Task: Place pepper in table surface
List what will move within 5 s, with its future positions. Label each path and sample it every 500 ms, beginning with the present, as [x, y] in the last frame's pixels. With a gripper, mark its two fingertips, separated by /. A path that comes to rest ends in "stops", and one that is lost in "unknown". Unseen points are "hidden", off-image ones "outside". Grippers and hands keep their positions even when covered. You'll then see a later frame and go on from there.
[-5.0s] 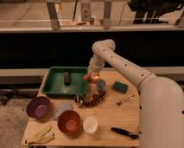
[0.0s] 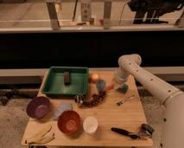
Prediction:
red-orange pepper: [111, 87] [112, 87] [112, 88] [111, 91] [111, 93] [112, 97] [112, 99] [113, 102] stops
robot's right gripper: [115, 86]/[114, 84] [117, 86]/[116, 84] [117, 87]/[116, 86] [116, 89]/[115, 87] [116, 91]/[115, 90] [118, 95]/[115, 92] [121, 100]/[110, 90] [121, 101]/[109, 88] [121, 99]/[109, 86] stops

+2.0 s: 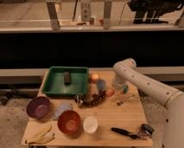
red-orange pepper: [111, 93] [112, 97] [112, 99] [113, 102] stops
robot's right gripper: [116, 91]/[115, 90] [118, 95]/[115, 92] [121, 100]/[110, 90] [121, 101]/[109, 88] [121, 99]/[109, 86] stops

